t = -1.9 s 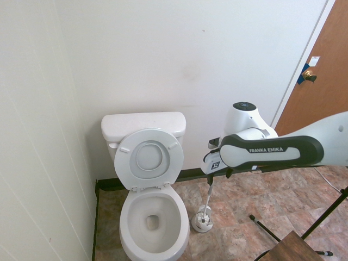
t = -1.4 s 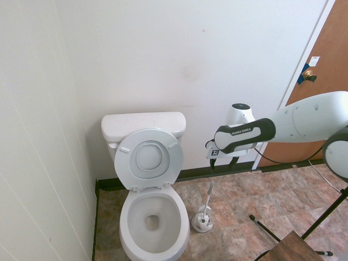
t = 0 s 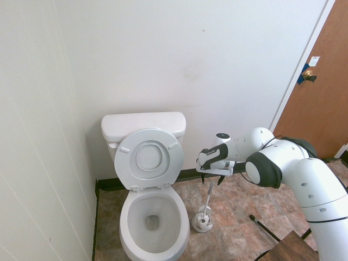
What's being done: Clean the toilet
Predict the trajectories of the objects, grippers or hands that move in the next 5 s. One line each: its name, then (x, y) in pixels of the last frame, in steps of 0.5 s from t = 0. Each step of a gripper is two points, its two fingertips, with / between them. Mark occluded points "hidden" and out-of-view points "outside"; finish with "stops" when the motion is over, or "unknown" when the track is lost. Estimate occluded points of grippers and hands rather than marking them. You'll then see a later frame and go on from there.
white toilet brush: (207, 206) (207, 206) (207, 206) (207, 206) (207, 205) (207, 205) (213, 202) (218, 198) (223, 192) (221, 182) (202, 184)
robot gripper: (203, 184)/(218, 185) (202, 187)/(216, 189) (202, 188)/(216, 190) (202, 190)/(216, 191) (204, 189)/(214, 191) (208, 189)/(212, 190) (214, 187)/(218, 187) (220, 185)/(224, 185) (226, 180)/(230, 179) (225, 171)/(229, 169) (208, 171)/(212, 170)

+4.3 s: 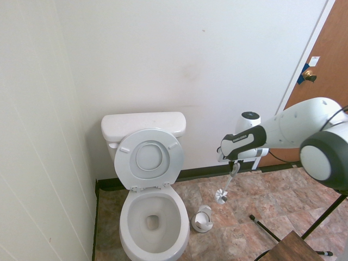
white toilet brush: (227, 184) (214, 180) (188, 188) (167, 196) (159, 201) (150, 207) (151, 215) (166, 220) (176, 210) (170, 199) (159, 199)
robot gripper: (231, 173)/(235, 172) (219, 168)/(223, 167) (194, 177)/(198, 176) (173, 185)/(177, 184) (162, 191)/(166, 190) (150, 197)/(155, 196) (152, 207)/(156, 206) (171, 213)/(176, 212) (182, 204)/(186, 203) (174, 188)/(179, 187) (161, 184)/(165, 183)

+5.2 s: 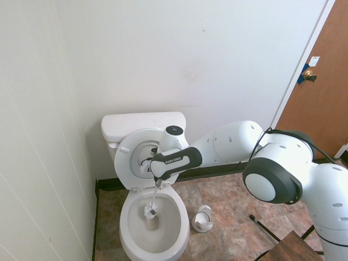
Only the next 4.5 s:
white toilet brush: (154, 200) (160, 196) (174, 186) (204, 166) (215, 175) (217, 187) (213, 195) (211, 198) (209, 202) (208, 203)
robot gripper: (156, 185)/(160, 184) (162, 180)/(167, 179) (179, 169)/(184, 169) (212, 149)/(217, 149) (221, 158)/(226, 158) (221, 169)/(226, 169) (216, 176)/(221, 177) (213, 180)/(217, 180) (210, 183)/(214, 184) (209, 185)/(213, 185)

